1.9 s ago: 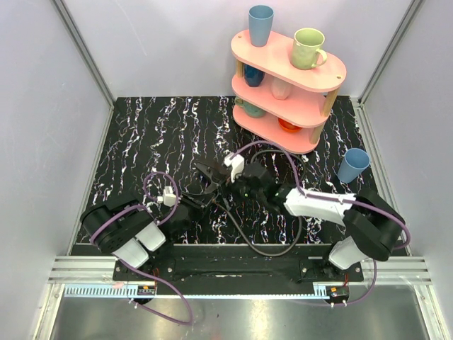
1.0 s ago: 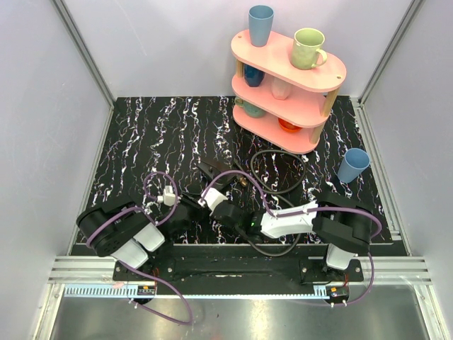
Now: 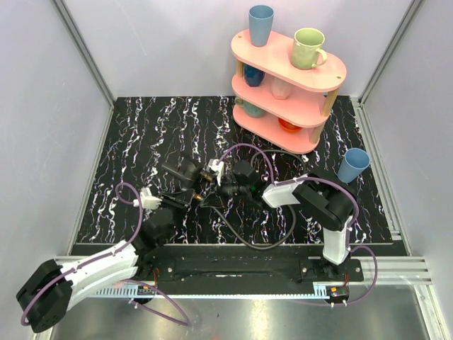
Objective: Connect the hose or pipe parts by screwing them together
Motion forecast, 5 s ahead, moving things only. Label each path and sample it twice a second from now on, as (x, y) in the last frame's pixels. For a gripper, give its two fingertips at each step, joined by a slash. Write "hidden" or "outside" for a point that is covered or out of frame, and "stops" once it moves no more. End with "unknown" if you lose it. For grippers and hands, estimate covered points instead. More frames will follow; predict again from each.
dark faucet valve with brass fittings: (188, 178) (190, 177) (197, 179) (202, 181) (202, 182) (197, 181) stops
right gripper: (200, 206)/(211, 194) (202, 206)/(214, 191) (208, 210)/(215, 193) (210, 224)/(214, 202) (207, 217)/(214, 206) (208, 209)/(214, 198) (206, 211)/(214, 195) (216, 213)/(216, 194) (207, 218)/(214, 201) (208, 213)/(215, 201) (208, 211)/(215, 197)

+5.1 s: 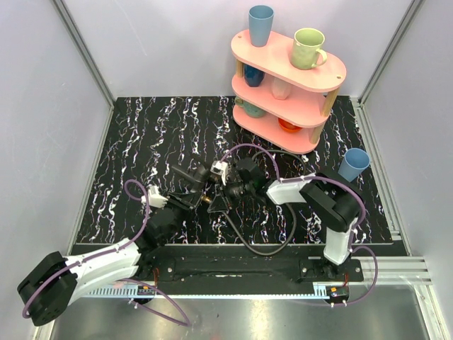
right gripper: (208, 211)/(215, 196) (206, 211)/(213, 194) (209, 223)/(208, 200) (204, 218)/(212, 205) (205, 212)/(211, 201) (209, 210)/(212, 197) (212, 214)/(212, 197) (203, 225)/(211, 208) (205, 213)/(212, 204) (208, 209)/(216, 195) (210, 211)/(216, 192)

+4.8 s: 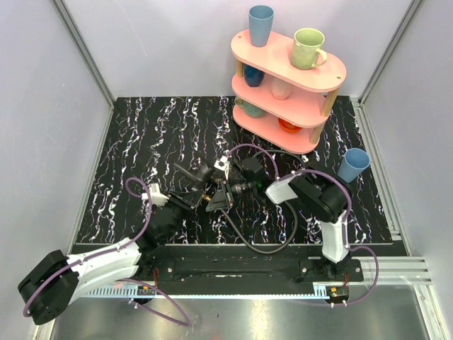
dark faucet valve with brass fittings: (196, 180) (198, 181) (199, 182) (201, 183) (199, 183) (197, 182) (199, 183) (201, 184) (196, 179) (188, 172) (183, 167)
grey flexible hose: (257, 202) (257, 202) (257, 203) (257, 203) (257, 203) (257, 203) (257, 203) (257, 203) (256, 201) (253, 198) (250, 195)
left gripper: (198, 193)/(193, 207) (197, 196)/(192, 210) (197, 198)/(192, 212) (197, 199)/(191, 213) (198, 198)/(193, 212) (200, 198)/(195, 211) (200, 200)/(195, 213) (199, 202)/(195, 214) (197, 195)/(191, 207) (192, 185)/(186, 196) (186, 176)/(180, 187)
right gripper: (206, 210)/(217, 191) (214, 212)/(215, 193) (209, 220)/(213, 200) (204, 220)/(212, 206) (207, 214)/(214, 203) (207, 215)/(214, 200) (210, 225)/(211, 203) (209, 223)/(213, 207) (205, 209)/(212, 200) (209, 197)/(212, 188) (216, 186)/(214, 176)

